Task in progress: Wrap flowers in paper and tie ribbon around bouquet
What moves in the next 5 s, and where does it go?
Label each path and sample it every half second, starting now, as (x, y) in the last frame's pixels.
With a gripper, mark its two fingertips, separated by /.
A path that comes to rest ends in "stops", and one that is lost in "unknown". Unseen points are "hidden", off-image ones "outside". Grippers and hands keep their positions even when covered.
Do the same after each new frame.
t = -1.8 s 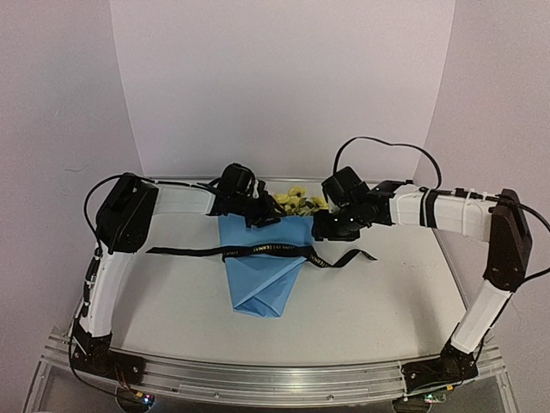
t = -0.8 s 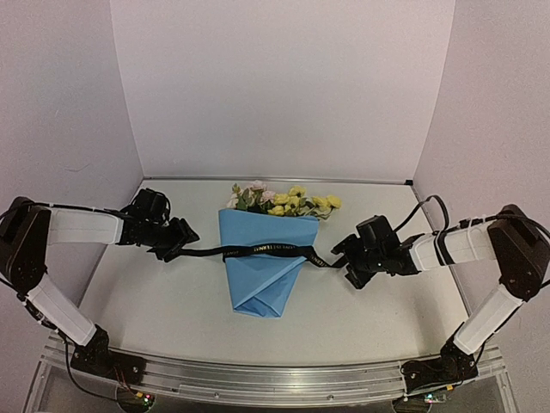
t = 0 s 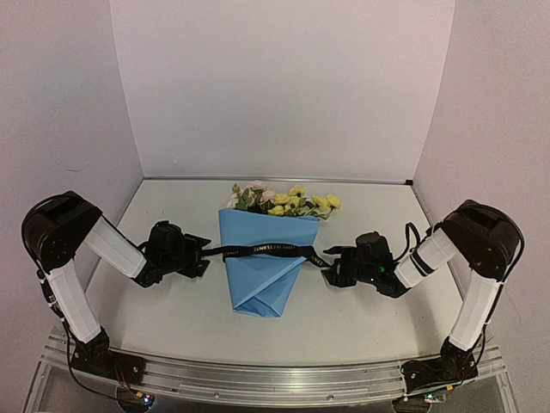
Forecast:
left gripper: (211, 241)/(209, 262) (217, 239)/(216, 255) (211, 244)/(211, 249) (197, 233)/(196, 236) (183, 238)/(181, 241) (170, 246)/(169, 249) (158, 248)/(157, 251) (146, 250)/(145, 253) (145, 247)/(143, 252) (153, 239)/(147, 248) (161, 232)/(152, 244)
right gripper: (323, 251)/(321, 272) (321, 254)/(323, 267) (322, 258)/(324, 263) (331, 242)/(332, 246) (341, 242)/(344, 247) (352, 246)/(356, 251) (370, 248)/(373, 252) (387, 250)/(389, 253) (385, 248)/(391, 252) (368, 243)/(381, 250) (351, 238)/(370, 247)

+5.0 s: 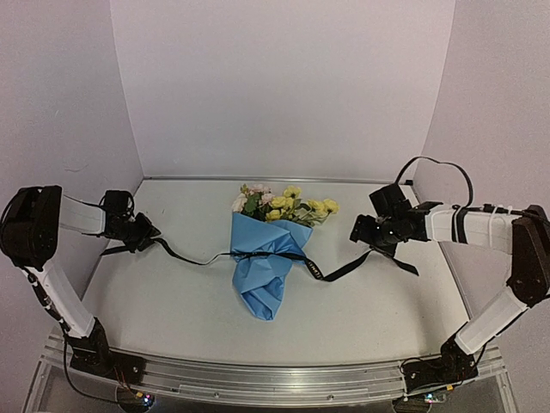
left gripper: (161, 232)/(152, 244) (179, 210)/(166, 221) (262, 217)/(255, 224) (274, 235)/(269, 241) (274, 243)/(269, 249) (275, 251)/(270, 257) (275, 256)/(270, 262) stops
right gripper: (351, 238)/(370, 247) (282, 206)/(292, 213) (268, 217)/(278, 225) (268, 226)/(279, 229) (271, 220)/(282, 224) (275, 214)/(286, 218) (280, 213)/(290, 218) (285, 220)/(294, 225) (290, 228)/(298, 231) (295, 242)/(301, 245) (300, 242)/(304, 246)

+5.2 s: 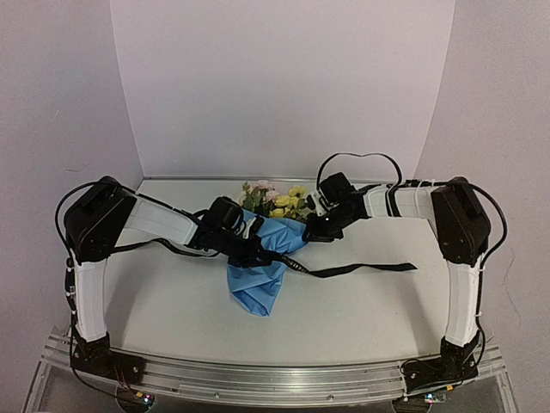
left gripper: (275, 256)/(270, 262) (275, 256)/(270, 262) (275, 256)/(270, 262) (275, 256)/(270, 262) (276, 256)/(271, 262) (276, 256)/(271, 262) (277, 256)/(271, 262) (278, 241)/(270, 248) (255, 229)/(245, 239) (207, 238)/(200, 257) (206, 240)/(204, 262)
right gripper: (302, 237)/(306, 241) (306, 245)/(309, 249) (309, 237)/(314, 242) (300, 229)/(307, 233) (287, 225)/(295, 228) (280, 219)/(291, 224) (290, 220)/(300, 227) (308, 228)/(323, 239) (313, 244)/(328, 262) (308, 251)/(315, 275) (307, 254)/(308, 272)

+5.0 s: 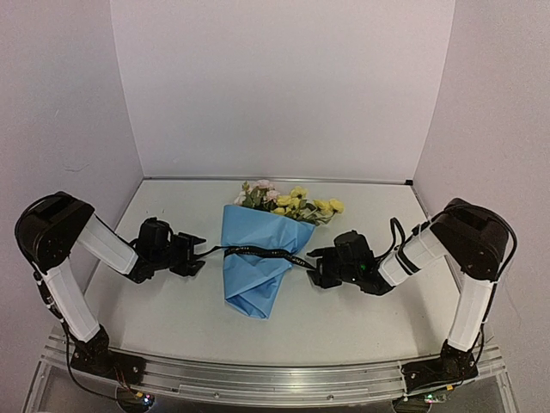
flower bouquet in blue paper: (268, 240) (268, 240) (269, 239) (273, 234) (269, 235) (268, 239) (270, 243) (271, 242) (274, 244) (278, 246) (283, 234)
black printed ribbon: (256, 252) (256, 252) (259, 251) (262, 245) (265, 250) (267, 254) (269, 260) (270, 258) (273, 260) (276, 263) (279, 244)
left gripper: (206, 240)/(205, 262) (214, 240)/(213, 254) (210, 238)/(210, 243) (198, 234)/(197, 237) (180, 242)/(179, 246) (171, 247)/(170, 251) (168, 253)/(168, 256) (165, 252)/(164, 256) (165, 254)/(165, 257) (166, 256)/(165, 259) (176, 232)/(175, 235)
right gripper: (307, 254)/(308, 272) (306, 263)/(308, 267) (317, 254)/(318, 258) (337, 246)/(338, 250) (356, 253)/(358, 256) (371, 254)/(372, 258) (378, 258)/(379, 262) (380, 256)/(381, 260) (385, 258)/(386, 262) (392, 260)/(392, 264) (396, 239)/(397, 242)

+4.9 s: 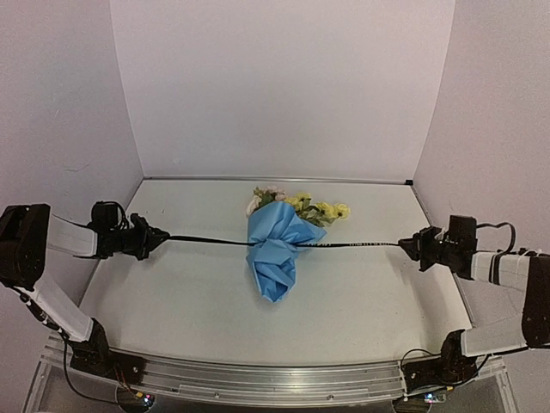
flower bouquet in blue paper: (283, 234) (283, 231) (283, 232) (288, 241) (290, 252) stops
black printed ribbon: (280, 244) (277, 244) (276, 245) (281, 257) (285, 268) (286, 271) (279, 272) (286, 272) (292, 272) stops
left gripper: (170, 235)/(169, 238) (199, 221)/(198, 224) (234, 213)/(232, 216) (263, 239)/(261, 242) (266, 249)/(263, 253) (252, 241)/(250, 244) (240, 248)/(238, 251) (237, 249)/(235, 253) (243, 245)/(241, 248) (248, 236)/(246, 240) (246, 231)/(245, 234)
right gripper: (398, 242)/(399, 245) (386, 226)/(389, 230) (349, 199)/(352, 203) (295, 229)/(297, 233) (298, 249)/(301, 253) (316, 241)/(319, 244) (316, 239)/(320, 243) (330, 255)/(339, 262) (275, 261)/(286, 273) (236, 259)/(248, 272) (231, 256)/(242, 269)

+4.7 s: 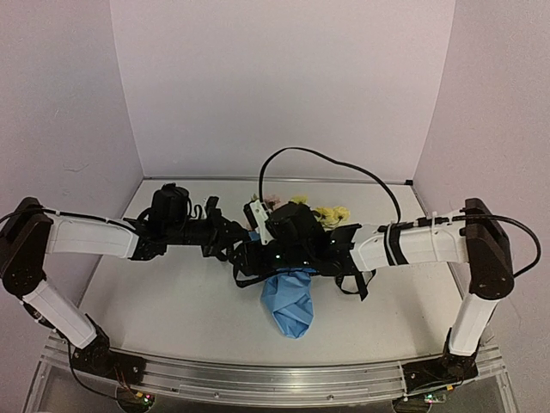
left gripper: (249, 233)/(247, 237) (245, 230)/(243, 233) (241, 227)/(239, 230) (238, 226)/(236, 230) (234, 228)/(232, 231) (233, 230)/(231, 233) (234, 230)/(232, 233) (232, 239)/(225, 245) (242, 246)/(230, 253) (256, 250)/(243, 255) (259, 253)/(245, 257)
right gripper: (230, 258)/(242, 271) (231, 254)/(241, 268) (232, 251)/(241, 266) (232, 251)/(241, 265) (234, 249)/(242, 263) (230, 245)/(240, 259) (224, 243)/(232, 251) (244, 249)/(247, 254) (258, 253)/(260, 258) stops

